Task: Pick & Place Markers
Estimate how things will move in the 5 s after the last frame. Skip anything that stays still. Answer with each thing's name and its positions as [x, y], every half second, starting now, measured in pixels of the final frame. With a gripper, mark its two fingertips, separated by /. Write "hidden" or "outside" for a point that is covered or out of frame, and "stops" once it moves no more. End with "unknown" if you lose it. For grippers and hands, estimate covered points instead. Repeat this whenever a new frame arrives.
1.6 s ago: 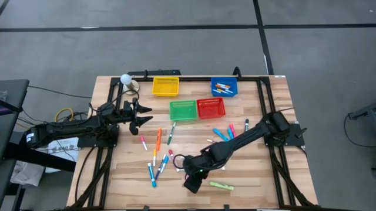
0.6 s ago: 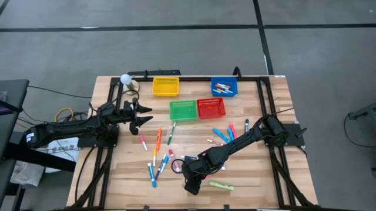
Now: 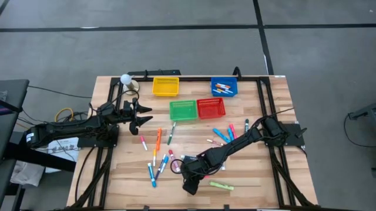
white marker with magenta cap: [196, 181] [196, 181] [196, 181] [196, 181] [196, 181] [196, 181] [197, 180] [200, 178] [201, 177] [200, 170] [202, 141]
robot's right gripper: [190, 183]/[192, 180] [189, 184]/[191, 181] [187, 183]/[189, 181] [198, 181]/[200, 178] [200, 182]/[203, 178] [200, 178]/[203, 174] [203, 177]/[207, 173] [203, 175]/[206, 172] [201, 174]/[202, 173] [200, 173]/[201, 172] [202, 139]/[203, 138]

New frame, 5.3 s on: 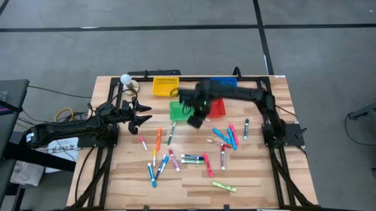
white marker with magenta cap: [203, 117] [219, 90] [228, 75] [229, 78] [226, 84] [224, 86] stops
robot's left gripper: [152, 109]/[152, 116] [152, 108]/[152, 116] [152, 108]/[152, 115] [152, 108]/[152, 115] [152, 107]/[152, 115] [152, 107]/[151, 115] [152, 107]/[151, 115] [151, 107]/[151, 114] [150, 108]/[148, 115] [154, 117]/[152, 124] [162, 121]/[161, 127]
robot's right gripper: [202, 117]/[202, 116] [212, 86]/[213, 85] [227, 71]/[228, 70] [229, 78]/[229, 77] [225, 87]/[226, 85] [222, 88]/[222, 87] [221, 88]/[221, 86] [219, 81]/[220, 79] [216, 79]/[217, 77] [223, 89]/[225, 86] [234, 99]/[235, 97]

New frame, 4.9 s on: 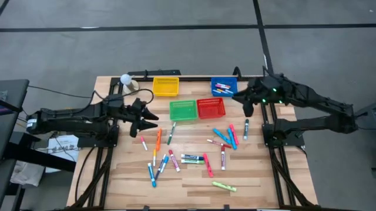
white marker with pink cap: [144, 143] [144, 143] [144, 143] [144, 143] [144, 143] [144, 143] [144, 143] [145, 142] [155, 132] [167, 120] [170, 119]
robot's left gripper: [160, 120]/[158, 126] [160, 129]/[162, 132] [141, 140]/[146, 142] [136, 142]/[143, 141] [138, 141]/[145, 141] [138, 140]/[146, 139] [141, 139]/[146, 139] [144, 137]/[146, 137] [155, 128]/[157, 128] [170, 111]/[171, 111] [174, 112]/[174, 112]
robot's right gripper: [232, 98]/[233, 95] [242, 108]/[242, 106] [244, 115]/[244, 112] [243, 116]/[243, 114] [243, 116]/[243, 114] [243, 116]/[243, 114] [243, 116]/[243, 114] [243, 116]/[243, 114] [242, 115]/[242, 113] [222, 118]/[221, 114] [198, 121]/[198, 115]

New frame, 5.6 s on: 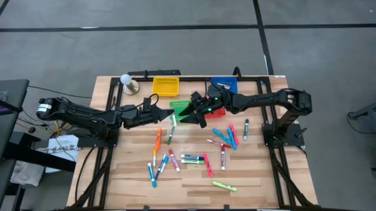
white marker with pink cap: [173, 118] [173, 117] [173, 116] [173, 115] [173, 114] [172, 114] [171, 113] [169, 111] [168, 109] stops
robot's right gripper: [180, 121]/[179, 116] [174, 121]/[173, 115] [173, 119]/[172, 115] [172, 117]/[172, 114] [172, 117]/[171, 114] [171, 116]/[171, 115] [171, 116]/[171, 113] [168, 116]/[167, 113] [165, 113]/[165, 110] [165, 110]/[165, 108] [165, 109]/[165, 108]

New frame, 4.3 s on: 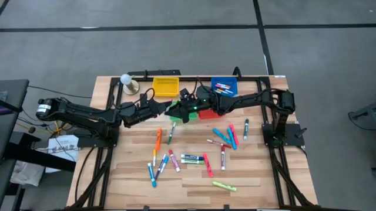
white marker with pink cap: [168, 108] [168, 107] [168, 107] [169, 107] [169, 107] [168, 108] [184, 99] [202, 91] [218, 86] stops
robot's left gripper: [172, 105]/[172, 104] [172, 105]/[173, 104] [173, 105]/[173, 105] [173, 106]/[174, 106] [173, 106]/[174, 107] [173, 106]/[174, 107] [162, 97]/[162, 99] [162, 98]/[162, 100] [163, 99]/[164, 101] [166, 101]/[167, 103] [166, 101]/[167, 103]
robot's right gripper: [165, 110]/[165, 108] [165, 109]/[165, 108] [165, 110]/[165, 109] [165, 111]/[165, 111] [165, 113]/[165, 112] [165, 115]/[165, 114] [171, 115]/[171, 114] [205, 88]/[206, 88] [225, 77]/[226, 76] [226, 85]/[227, 84] [225, 85]/[226, 84]

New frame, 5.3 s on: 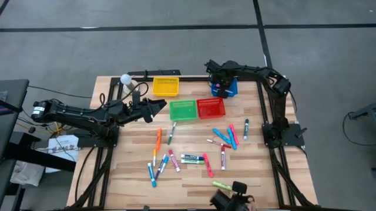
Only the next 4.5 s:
thin marker with dark green cap: [172, 134] [172, 134] [173, 134] [175, 134] [177, 135] [180, 135] [184, 136] [189, 136] [193, 136] [198, 136]
robot's left gripper: [166, 100]/[167, 103] [166, 100]/[167, 103] [166, 100]/[167, 103] [166, 101]/[167, 105] [169, 112]/[169, 118] [159, 136]/[161, 140] [150, 148]/[154, 149] [151, 150]/[155, 151] [150, 156]/[155, 156] [152, 157]/[157, 157]
robot's right gripper: [226, 87]/[226, 85] [227, 87]/[228, 85] [227, 88]/[227, 85] [222, 84]/[223, 82] [219, 105]/[219, 102] [213, 134]/[213, 131] [215, 131]/[214, 128] [228, 116]/[228, 113] [236, 114]/[236, 112] [236, 113]/[236, 111]

